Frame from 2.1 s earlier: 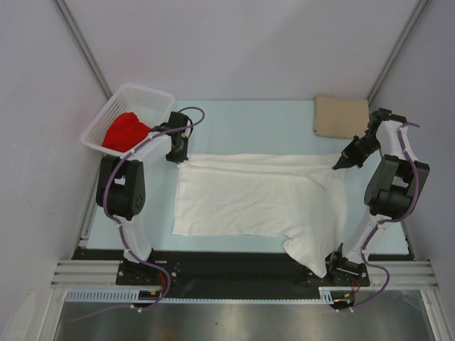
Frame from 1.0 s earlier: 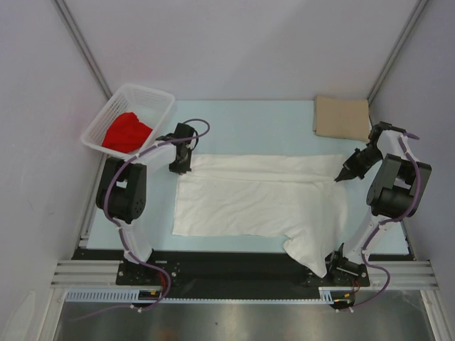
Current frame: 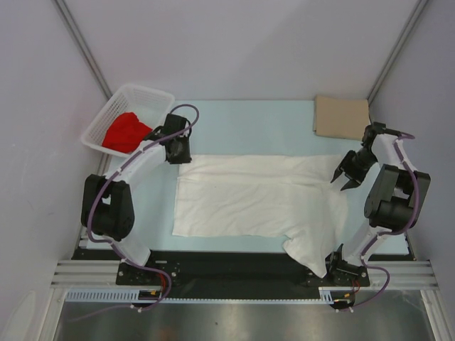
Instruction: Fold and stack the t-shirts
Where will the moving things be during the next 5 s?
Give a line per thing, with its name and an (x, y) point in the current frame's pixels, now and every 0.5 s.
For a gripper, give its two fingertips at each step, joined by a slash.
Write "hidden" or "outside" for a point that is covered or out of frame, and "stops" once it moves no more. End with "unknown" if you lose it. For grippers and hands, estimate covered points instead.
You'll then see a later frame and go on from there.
robot's left gripper: (183, 162)/(188, 161) (194, 173)/(195, 173) (194, 179)/(195, 179) (194, 179)/(195, 179) (194, 179)/(195, 179) (195, 180)/(196, 180) (195, 180)/(196, 180) (195, 180)/(196, 180) (196, 180)/(197, 180) (192, 179)/(198, 179) (227, 175)/(237, 177)
robot's right gripper: (332, 182)/(341, 189) (326, 192)/(336, 196) (320, 190)/(326, 192) (325, 173)/(325, 173) (315, 147)/(317, 155) (324, 166)/(331, 170) (329, 173)/(332, 176) (329, 173)/(332, 176) (330, 171)/(332, 173) (324, 172)/(324, 172) (320, 163)/(320, 163)

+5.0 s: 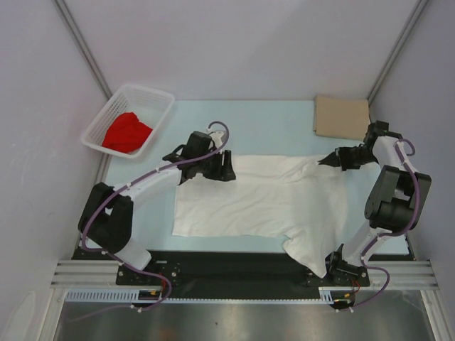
robot's left gripper: (223, 175)/(234, 177) (243, 178)/(252, 181) (240, 181)/(250, 184) (235, 177)/(245, 179) (236, 177)/(245, 179) (233, 177)/(243, 179) (208, 173)/(215, 173) (205, 173)/(212, 173) (210, 174)/(216, 174) (210, 176)/(217, 176) (211, 177)/(217, 177)
robot's right gripper: (320, 164)/(320, 164) (318, 152)/(318, 152) (312, 142)/(310, 148) (314, 151)/(325, 160) (311, 166)/(319, 171) (303, 167)/(309, 171) (308, 166)/(308, 166) (302, 170)/(302, 170) (307, 187)/(307, 187) (308, 185)/(308, 185) (310, 192)/(310, 192)

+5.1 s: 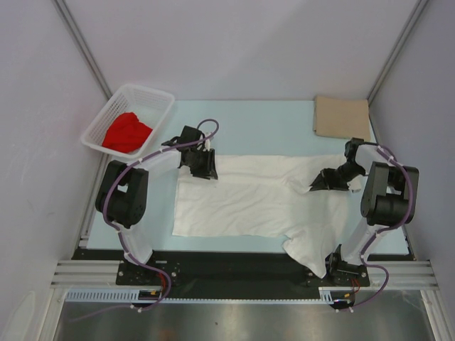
robot's left gripper: (211, 178)/(217, 178) (208, 180)/(214, 180) (207, 182)/(213, 181) (208, 183)/(214, 183) (208, 182)/(215, 182) (209, 180)/(215, 180) (243, 180)/(250, 181) (269, 174)/(275, 174) (268, 176)/(274, 176) (266, 179)/(273, 179) (268, 186)/(277, 187)
robot's right gripper: (310, 190)/(310, 190) (309, 174)/(309, 174) (306, 163)/(307, 165) (305, 159)/(322, 170) (294, 161)/(308, 168) (285, 163)/(296, 170) (299, 162)/(312, 172) (298, 158)/(305, 165) (299, 167)/(300, 168) (301, 183)/(301, 183) (305, 204)/(305, 204)

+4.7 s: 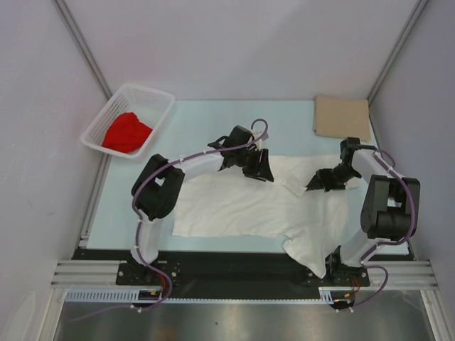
robot's left gripper: (267, 180)/(274, 180) (283, 194)/(288, 194) (289, 205)/(298, 205) (289, 202)/(300, 205) (287, 203)/(296, 209) (290, 200)/(297, 205) (294, 196)/(294, 196) (285, 200)/(285, 200) (269, 199)/(279, 212) (214, 136)/(223, 138) (196, 159)/(203, 157)
robot's right gripper: (306, 190)/(306, 190) (307, 197)/(308, 202) (324, 182)/(332, 191) (321, 196)/(330, 204) (315, 198)/(321, 207) (318, 202)/(320, 204) (325, 190)/(325, 190) (325, 199)/(325, 199) (324, 205)/(331, 214) (338, 152)/(345, 159) (337, 151)/(341, 154)

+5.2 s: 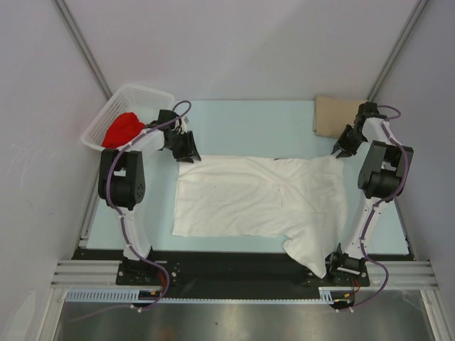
white t-shirt: (266, 202) (266, 202) (266, 201) (266, 201) (266, 201) (266, 201) (265, 200) (257, 186) (250, 175) stops
robot's left gripper: (194, 161)/(201, 159) (194, 166)/(200, 163) (188, 164)/(199, 160) (176, 147)/(190, 144) (178, 161)/(190, 159) (177, 159)/(188, 157) (186, 159)/(186, 159) (172, 145)/(172, 145) (159, 135)/(172, 132) (168, 145)/(183, 142) (183, 182)/(192, 179)
robot's right gripper: (333, 154)/(337, 157) (344, 156)/(344, 156) (345, 152)/(349, 156) (340, 154)/(353, 164) (339, 158)/(349, 165) (339, 158)/(347, 163) (341, 160)/(341, 161) (330, 147)/(330, 147) (317, 127)/(325, 132) (325, 156)/(335, 162) (299, 204)/(309, 210)

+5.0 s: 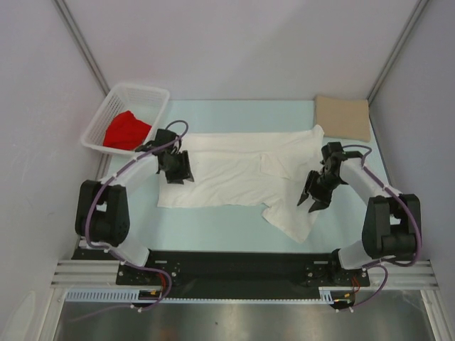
white t-shirt: (250, 175) (250, 175) (250, 175) (250, 175) (250, 175) (250, 176) (250, 180) (249, 183) (246, 174) (244, 167) (243, 165)
robot's left gripper: (183, 182)/(192, 180) (155, 208)/(164, 201) (159, 205)/(165, 198) (161, 202)/(162, 201) (162, 200)/(162, 200) (162, 200)/(162, 200) (160, 210)/(160, 210) (157, 213)/(157, 213) (155, 189)/(155, 189) (157, 173)/(157, 173) (160, 171)/(160, 171)
robot's right gripper: (299, 204)/(309, 210) (291, 214)/(304, 225) (297, 223)/(307, 233) (309, 223)/(317, 233) (309, 222)/(314, 229) (308, 224)/(309, 225) (316, 227)/(316, 227) (319, 226)/(319, 226) (323, 187)/(323, 187) (320, 164)/(320, 164) (318, 156)/(318, 156)

